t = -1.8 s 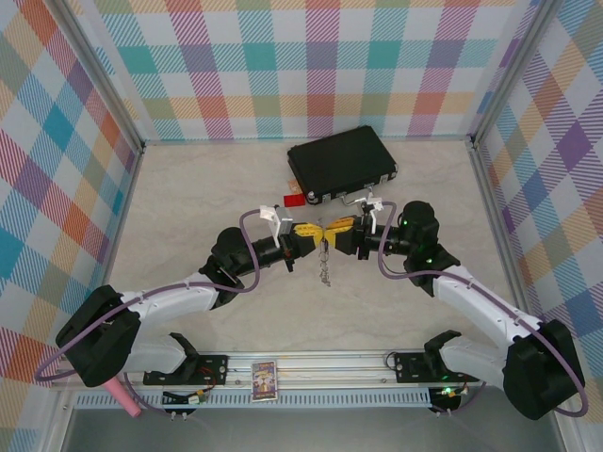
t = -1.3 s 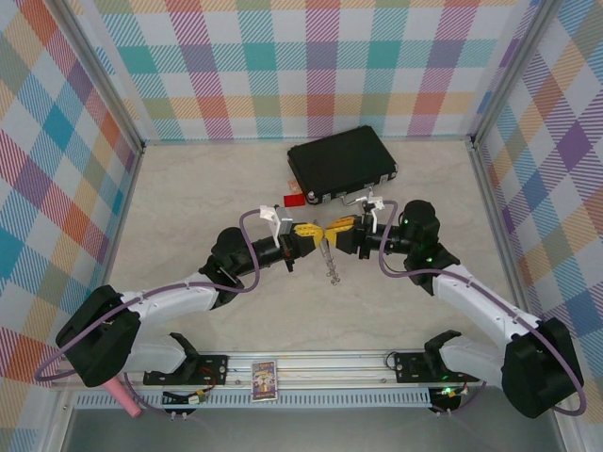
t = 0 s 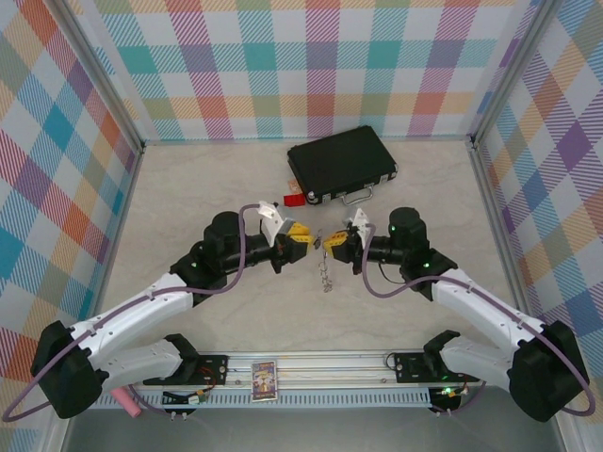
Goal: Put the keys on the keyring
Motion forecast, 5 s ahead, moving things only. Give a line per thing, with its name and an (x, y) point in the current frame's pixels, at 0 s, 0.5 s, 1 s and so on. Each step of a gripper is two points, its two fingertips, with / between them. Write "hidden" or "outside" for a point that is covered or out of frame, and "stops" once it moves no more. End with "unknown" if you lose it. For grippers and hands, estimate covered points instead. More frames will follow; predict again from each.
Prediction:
large metal keyring with small rings: (323, 261) (318, 269) (312, 271) (308, 273) (310, 274) (309, 273) (311, 274) (313, 264) (320, 255) (321, 246) (322, 250)
black-headed key: (318, 243) (316, 250) (311, 253) (308, 256) (310, 257) (310, 257) (311, 257) (313, 254) (321, 243) (328, 236) (331, 236)
robot's left gripper: (309, 232)/(313, 239) (303, 250)/(306, 257) (299, 256)/(301, 263) (301, 255)/(303, 262) (304, 255)/(305, 260) (305, 256)/(306, 259) (307, 259)/(307, 259) (312, 248)/(312, 248) (318, 236)/(318, 236) (322, 229)/(322, 229) (322, 232)/(322, 232)
robot's right gripper: (325, 244)/(325, 244) (318, 252)/(318, 252) (314, 257)/(314, 256) (310, 258)/(310, 258) (310, 258)/(310, 258) (309, 258)/(309, 258) (310, 258)/(310, 258) (318, 247)/(324, 235) (329, 241)/(338, 229) stops

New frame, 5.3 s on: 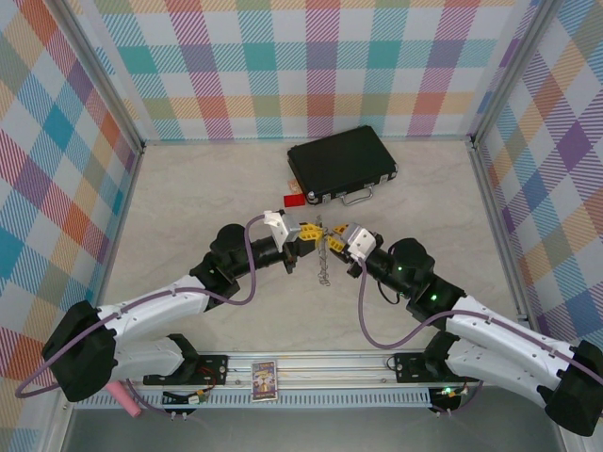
large metal keyring with small rings: (322, 251) (324, 251) (324, 250) (323, 249) (324, 250) (325, 252) (325, 252) (325, 254) (322, 258) (318, 263) (314, 268)
black-headed key: (333, 235) (332, 236) (330, 238) (329, 240) (328, 237) (329, 240) (329, 240) (330, 241) (328, 245) (324, 251) (319, 257)
robot's left gripper: (322, 232)/(322, 232) (322, 232)/(322, 232) (322, 231)/(322, 231) (323, 229)/(323, 229) (324, 231)/(324, 231) (324, 231)/(324, 232) (325, 233)/(325, 233) (326, 234)/(326, 234) (321, 231)/(326, 240) (310, 234)/(314, 242) (308, 254)/(309, 260)
robot's right gripper: (329, 237)/(333, 231) (328, 233)/(329, 232) (326, 236)/(327, 234) (332, 235)/(337, 229) (334, 235)/(339, 227) (328, 234)/(331, 228) (329, 232)/(331, 228) (329, 234)/(329, 234) (330, 236)/(330, 236) (325, 244)/(325, 244) (319, 251)/(319, 251)

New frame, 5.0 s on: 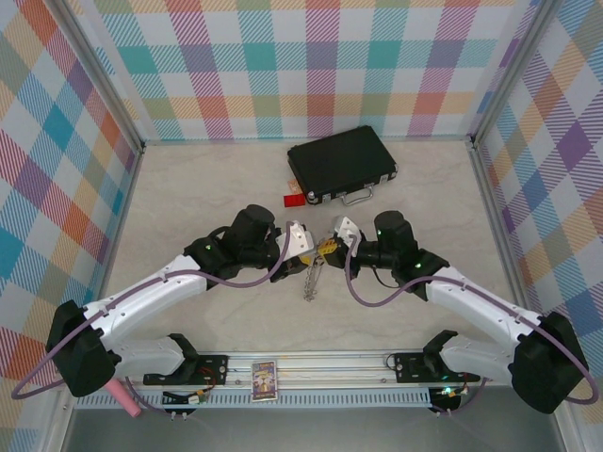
large metal keyring with small rings: (314, 268) (313, 270) (313, 270) (313, 269) (314, 269) (316, 261) (321, 248) (325, 235) (324, 237) (323, 239) (325, 242)
black-headed key: (319, 257) (319, 259) (319, 261) (319, 262) (319, 264) (322, 256) (326, 241) (330, 226) (329, 227) (329, 229) (335, 230)
robot's left gripper: (308, 254)/(309, 260) (310, 250)/(311, 257) (311, 252)/(313, 258) (313, 258)/(313, 258) (313, 256)/(314, 256) (317, 245)/(317, 245) (321, 228)/(321, 228) (322, 217)/(322, 217) (320, 214)/(320, 214) (321, 217)/(321, 217) (325, 222)/(325, 223)
robot's right gripper: (319, 251)/(319, 251) (317, 256)/(317, 256) (316, 256)/(316, 256) (317, 259)/(317, 259) (318, 255)/(322, 245) (334, 239)/(343, 226) (339, 237)/(350, 223) (335, 240)/(346, 225) (335, 237)/(346, 222) (331, 238)/(342, 224) (328, 235)/(336, 224)

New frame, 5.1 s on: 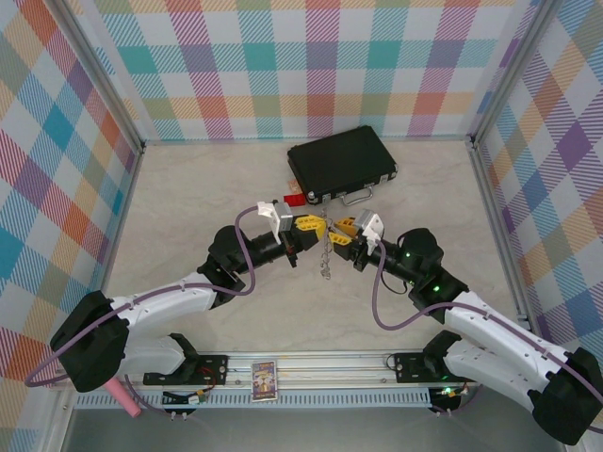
black-headed key: (336, 230) (336, 234) (337, 235) (338, 235) (338, 235) (334, 237) (329, 239) stops
robot's right gripper: (329, 234)/(334, 225) (329, 234)/(330, 233) (329, 236)/(330, 235) (333, 234)/(333, 234) (333, 235)/(334, 235) (330, 237)/(330, 237) (326, 241)/(326, 241) (330, 239)/(336, 230) (340, 221)/(345, 214) (329, 228)/(331, 222) (325, 231)/(326, 228)

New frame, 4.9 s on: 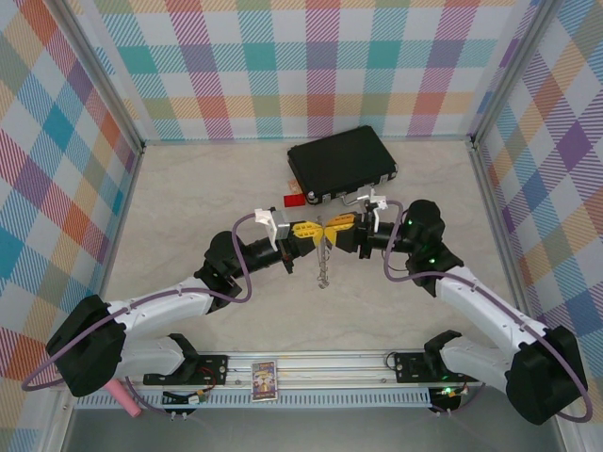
large metal keyring with small rings: (322, 252) (320, 251) (329, 257) (325, 262) (320, 268) (317, 272) stops
black-headed key: (328, 242) (328, 240) (327, 236) (323, 242) (320, 248) (317, 253) stops
robot's left gripper: (322, 229)/(322, 230) (322, 228)/(322, 228) (311, 225)/(316, 233) (313, 241)/(315, 247) (312, 255)/(313, 260) (312, 255)/(313, 260) (315, 258)/(315, 263) (315, 259)/(316, 263) (315, 259)/(316, 260) (309, 247)/(311, 254) (312, 248)/(314, 255)
robot's right gripper: (326, 230)/(327, 226) (326, 231)/(326, 231) (331, 237)/(331, 237) (326, 249)/(326, 249) (320, 254)/(321, 254) stops

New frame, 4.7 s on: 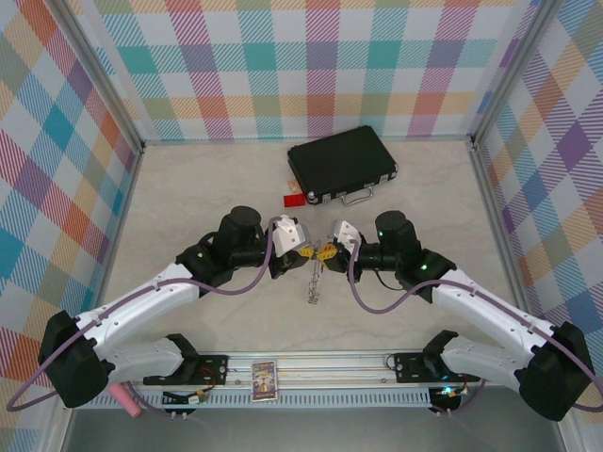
large metal keyring with small rings: (316, 271) (317, 273) (316, 274) (316, 275) (316, 274) (316, 274) (317, 272) (319, 270) (324, 255) (325, 228) (325, 231)
black-headed key: (316, 252) (316, 254) (316, 255) (316, 257) (316, 257) (316, 257) (319, 257) (323, 258) (329, 245) (333, 232) (336, 232)
robot's left gripper: (309, 244)/(312, 251) (312, 248)/(313, 254) (312, 250)/(313, 256) (313, 256)/(315, 262) (313, 257)/(314, 261) (312, 255)/(313, 259) (314, 259)/(314, 259) (316, 256)/(316, 256) (321, 236)/(321, 236) (327, 219)/(327, 219) (326, 218)/(326, 219)
robot's right gripper: (318, 256)/(318, 256) (319, 259)/(319, 258) (319, 257)/(319, 257) (318, 259)/(318, 258) (317, 259)/(318, 259) (317, 259)/(317, 259) (318, 260)/(318, 260) (320, 258)/(322, 251) (336, 247)/(344, 235) (333, 241)/(342, 228) (333, 235)/(339, 226)

